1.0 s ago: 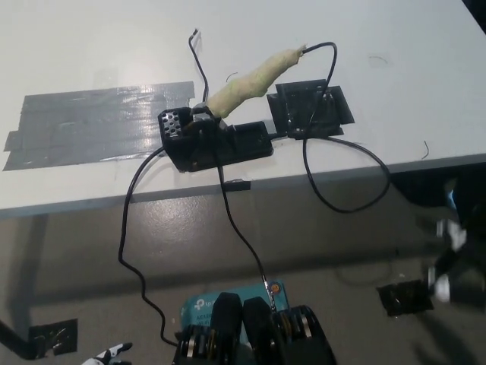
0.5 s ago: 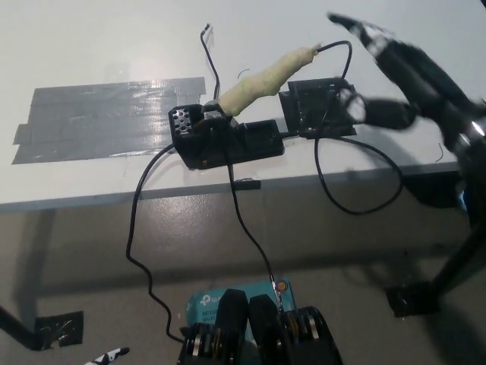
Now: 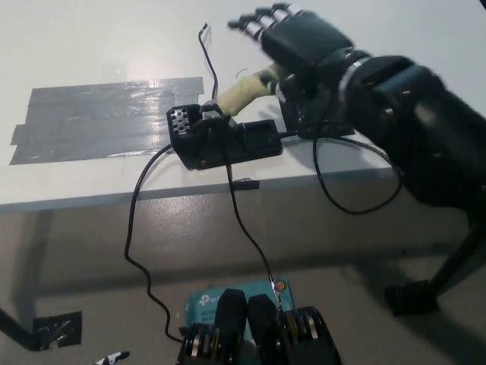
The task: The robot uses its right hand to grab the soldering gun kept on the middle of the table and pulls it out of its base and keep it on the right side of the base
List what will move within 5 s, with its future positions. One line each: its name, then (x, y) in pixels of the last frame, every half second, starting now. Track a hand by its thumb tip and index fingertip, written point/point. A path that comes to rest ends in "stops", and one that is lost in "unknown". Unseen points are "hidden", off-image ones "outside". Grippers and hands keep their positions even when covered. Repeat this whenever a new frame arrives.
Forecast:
soldering iron with yellow taped handle: (260, 81) (260, 81) (264, 81) (267, 87) (270, 89) (263, 84) (263, 83) stops
right robot hand: (262, 76)/(229, 24) (278, 91)/(245, 72) (286, 90)/(257, 69) (289, 91)/(258, 60) (304, 90)/(287, 74) (339, 65)/(327, 50) (340, 54)/(330, 40) (325, 63)/(305, 40) (303, 90)/(268, 51) (287, 96)/(255, 62) (277, 99)/(244, 68)
left robot hand: (126, 363)/(129, 354) (131, 363)/(136, 360) (137, 363)/(141, 363) (143, 363)/(148, 363) outside outside outside outside outside outside (155, 363)/(161, 363)

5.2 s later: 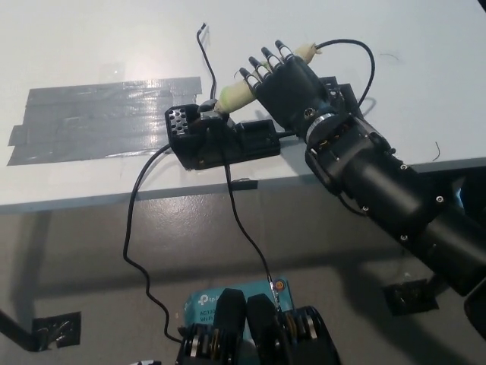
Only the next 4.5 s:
soldering iron with yellow taped handle: (260, 81) (267, 85) (266, 90) (298, 66) (328, 41) (337, 80) (341, 122) (345, 134) (346, 138) (346, 141)
right robot hand: (273, 100)/(240, 71) (273, 101)/(247, 69) (274, 102)/(254, 85) (306, 81)/(289, 60) (334, 57)/(320, 31) (344, 98)/(334, 68) (352, 141)/(344, 105) (358, 153)/(352, 110) (356, 141)/(353, 88) (352, 122)/(349, 56)

